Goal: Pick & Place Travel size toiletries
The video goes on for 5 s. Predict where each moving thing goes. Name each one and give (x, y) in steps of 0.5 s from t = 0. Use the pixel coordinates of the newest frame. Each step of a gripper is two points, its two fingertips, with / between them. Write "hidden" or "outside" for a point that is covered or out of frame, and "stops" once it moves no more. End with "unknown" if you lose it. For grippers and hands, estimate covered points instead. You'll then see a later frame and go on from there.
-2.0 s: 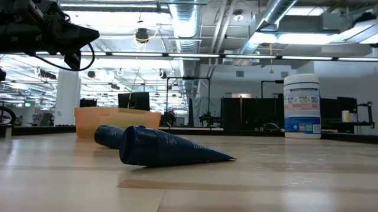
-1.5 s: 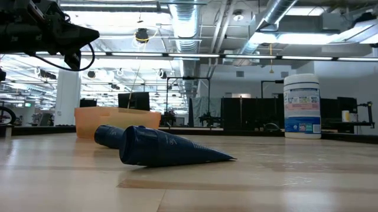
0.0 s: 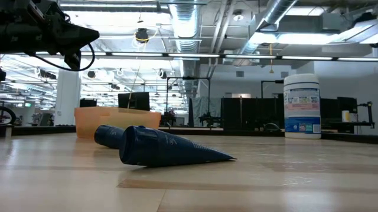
robot's right gripper: outside outside outside outside outside (272, 26)/(273, 54) (213, 21)/(207, 51) (163, 54)/(156, 74) (151, 125)/(134, 129) (150, 168)/(139, 161) (168, 162)/(166, 162)

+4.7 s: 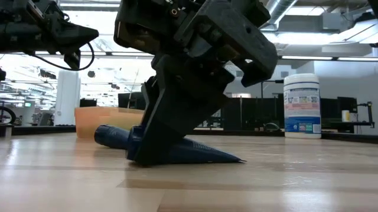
robot's right gripper: (149, 167)/(142, 163) (210, 149)/(206, 151) (327, 57)/(314, 69) outside outside outside outside (327, 25)/(343, 37) (149, 55)/(163, 70) (96, 98)/(114, 104) (110, 152)/(131, 151)

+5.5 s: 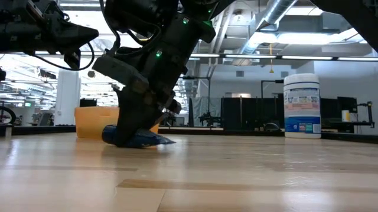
dark blue toiletry tube: (136, 138) (146, 137) (197, 124) (283, 81) hidden hidden hidden hidden hidden hidden hidden
robot's right gripper: (126, 157)/(131, 157) (130, 150)/(134, 151) (180, 136)/(182, 136) (295, 89)/(294, 91) outside outside outside outside outside outside (273, 6)/(273, 6)

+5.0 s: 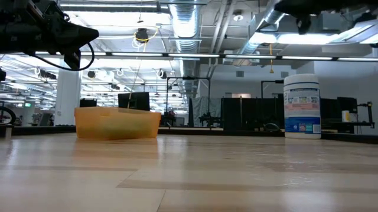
robot's right gripper: (273, 6)/(273, 6) (294, 17)/(294, 17) (290, 35)/(290, 35) (291, 65)/(291, 65) (295, 39)/(295, 39) (301, 50)/(301, 50) stops

